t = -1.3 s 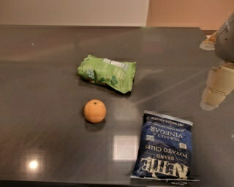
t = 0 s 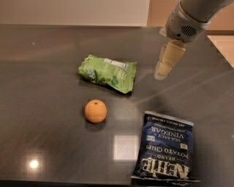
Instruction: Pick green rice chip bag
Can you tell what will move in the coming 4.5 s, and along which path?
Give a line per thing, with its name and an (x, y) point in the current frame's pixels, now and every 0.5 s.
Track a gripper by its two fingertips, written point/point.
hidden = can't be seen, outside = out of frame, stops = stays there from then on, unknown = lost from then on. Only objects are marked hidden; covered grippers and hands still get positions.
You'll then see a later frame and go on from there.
green rice chip bag: (107, 73) (107, 73) (107, 73) (107, 73) (107, 73) (107, 73) (106, 73) (106, 72) (107, 63) (108, 51)
robot gripper: (159, 78)/(161, 32) (138, 75)/(141, 34) (122, 77)/(127, 39) (116, 81)/(120, 47) (114, 85)/(117, 52) (113, 84)/(116, 58) (112, 82)/(114, 63) (113, 78)/(114, 66) (114, 66)/(114, 58) (114, 53)/(115, 45)

